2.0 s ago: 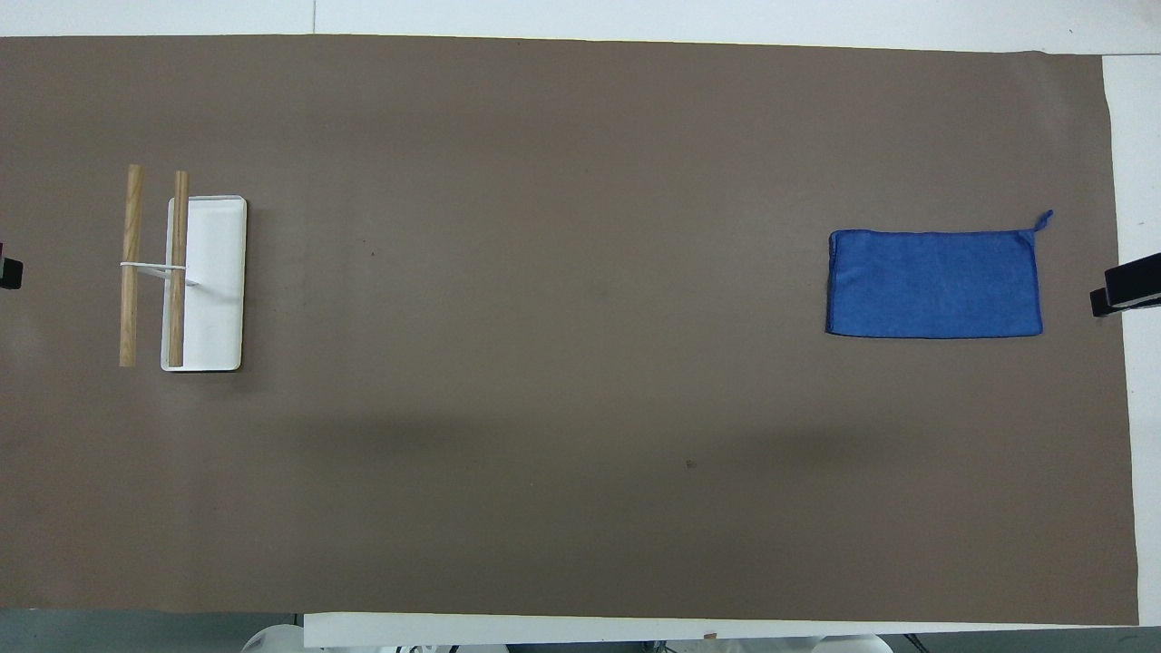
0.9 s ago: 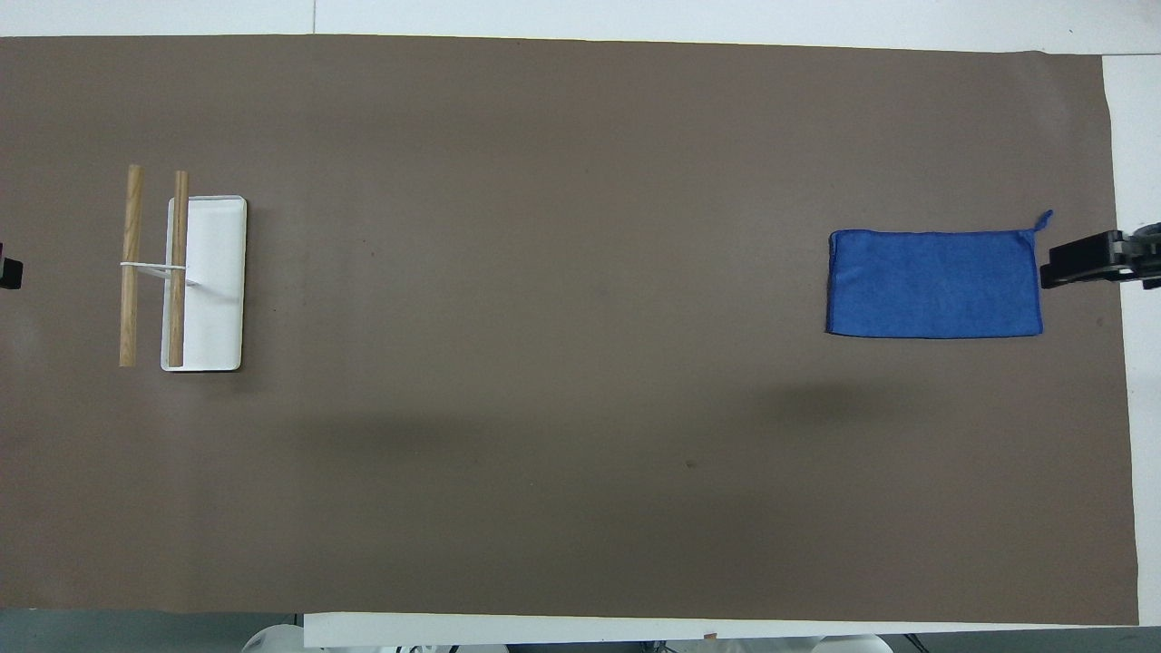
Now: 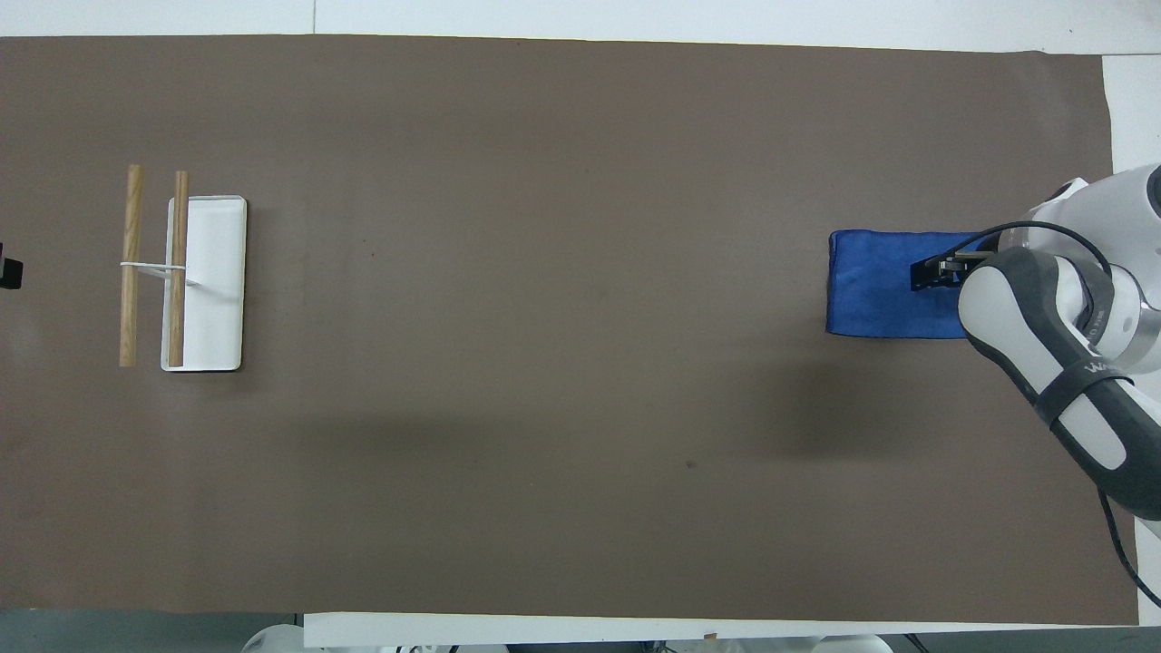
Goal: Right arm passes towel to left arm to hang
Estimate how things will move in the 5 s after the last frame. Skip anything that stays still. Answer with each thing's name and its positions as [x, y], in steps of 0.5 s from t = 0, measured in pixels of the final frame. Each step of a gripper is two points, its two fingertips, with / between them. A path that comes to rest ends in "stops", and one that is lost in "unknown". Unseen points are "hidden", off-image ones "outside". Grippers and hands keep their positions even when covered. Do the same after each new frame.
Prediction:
blue towel: [934, 283] [934, 283] [934, 286] [927, 293] [877, 294] [795, 294] [670, 311] [621, 325] [582, 330] [574, 332] [571, 333]
robot's left gripper: [6, 276]/outside [6, 276]/outside [1, 277]/outside outside outside [146, 266]/[53, 306] [335, 238]/[280, 310] [447, 230]/[416, 318] [523, 297]/[496, 367] [514, 314]/[498, 357] [504, 320]/[495, 342]
robot's right gripper: [975, 287]/[914, 284] [969, 288]/[913, 290] [955, 298]/[911, 300] [937, 302]/[930, 302] [909, 285]/[902, 286] [820, 276]/[815, 273] [693, 279]/[688, 271] [646, 290]/[642, 282] [603, 293]/[598, 284] stops

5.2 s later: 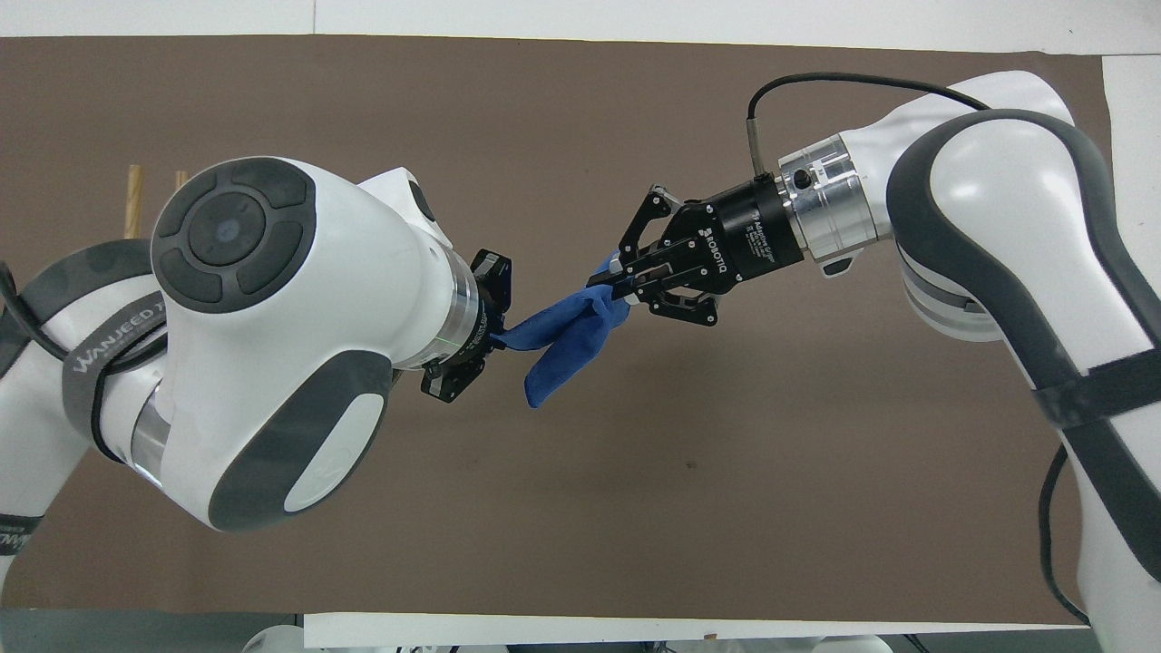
blue towel: [570, 334] [554, 321] [433, 337] [300, 292] [181, 269] [138, 227] [138, 227] [151, 232] [154, 243] [174, 243] [174, 243]
robot's left gripper: [498, 324]/[494, 334] [461, 327]/[460, 329] [367, 292]/[365, 294] [203, 260]/[201, 261] [110, 212]/[108, 213] outside outside [10, 259]/[8, 261] [4, 281]/outside [48, 242]/outside [33, 270]/outside
robot's right gripper: [595, 296]/[591, 288] [588, 298]/[577, 278] [769, 287]/[700, 253] [982, 265]/[884, 263] outside/[1046, 288] outside/[1048, 287] outside/[1046, 287] outside/[1044, 288] [1142, 292]/[1026, 291] outside/[1050, 290] outside/[1057, 290]

